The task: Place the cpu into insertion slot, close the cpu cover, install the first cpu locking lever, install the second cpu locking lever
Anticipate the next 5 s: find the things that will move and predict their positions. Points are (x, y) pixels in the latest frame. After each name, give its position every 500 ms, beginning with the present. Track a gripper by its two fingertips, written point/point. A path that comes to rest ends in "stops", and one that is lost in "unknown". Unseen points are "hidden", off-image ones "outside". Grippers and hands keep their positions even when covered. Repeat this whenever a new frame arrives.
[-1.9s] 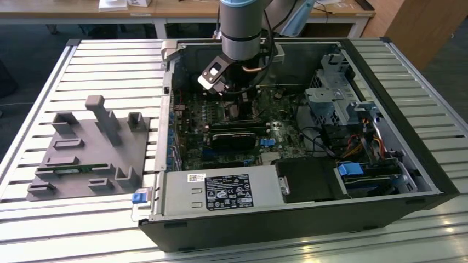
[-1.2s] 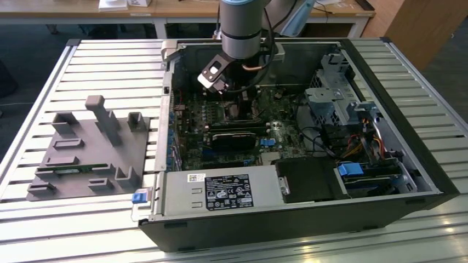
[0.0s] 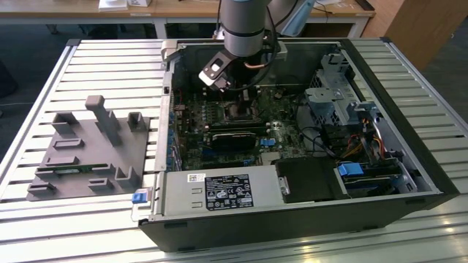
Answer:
gripper: (241, 113)/(240, 105) (241, 110)/(241, 109) (241, 109)/(241, 109) (241, 109)/(241, 108) (241, 108)/(241, 108) (241, 108)/(241, 108) (241, 107)/(241, 106) (241, 105)/(241, 105) (241, 104)/(241, 104) (242, 100)/(242, 99) (243, 93)/(242, 93)

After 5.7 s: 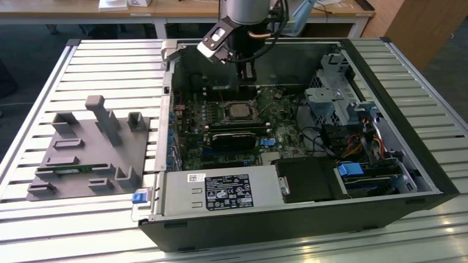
gripper: (243, 91)/(243, 91) (245, 93)/(245, 92) (251, 92)/(251, 92) (254, 92)/(254, 92) (258, 92)/(258, 92) (260, 92)/(260, 92) (268, 92)/(268, 91) (270, 91)/(270, 91) (273, 91)/(273, 91) (275, 91)/(275, 91) (276, 91)/(276, 91)

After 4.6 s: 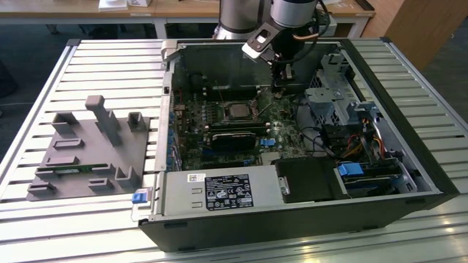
gripper: (276, 91)/(276, 91) (276, 91)/(276, 91) (277, 92)/(277, 92) (277, 93)/(277, 93) (276, 95)/(276, 94) (274, 95)/(274, 95) (271, 96)/(271, 95) (268, 96)/(268, 96) (265, 96)/(265, 96) (262, 97)/(262, 96) (259, 97)/(259, 97)

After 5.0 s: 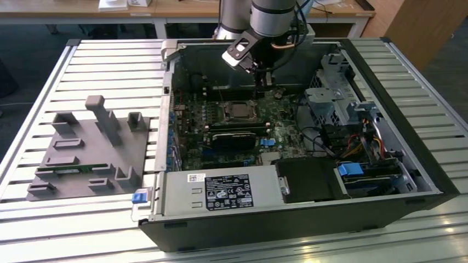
gripper: (259, 97)/(259, 97) (257, 97)/(257, 97) (257, 98)/(257, 98) (257, 100)/(257, 100) (257, 100)/(257, 100) (255, 102)/(255, 102) (252, 103)/(252, 103) (252, 103)/(252, 103) stops

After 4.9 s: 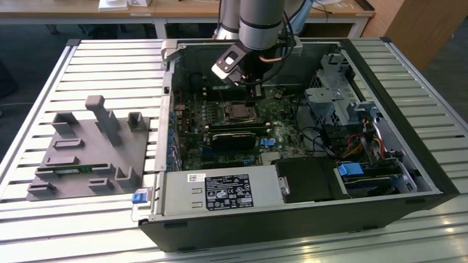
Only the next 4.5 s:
metal cpu locking lever: (250, 107) (249, 108) (247, 108) (246, 109) (245, 110) (244, 111) stops
gripper: (250, 106)/(250, 105) (247, 106)/(247, 106) (245, 107)/(245, 107) (243, 108)/(243, 108) (240, 109)/(240, 108) (238, 109)/(238, 109) (236, 109)/(236, 109) stops

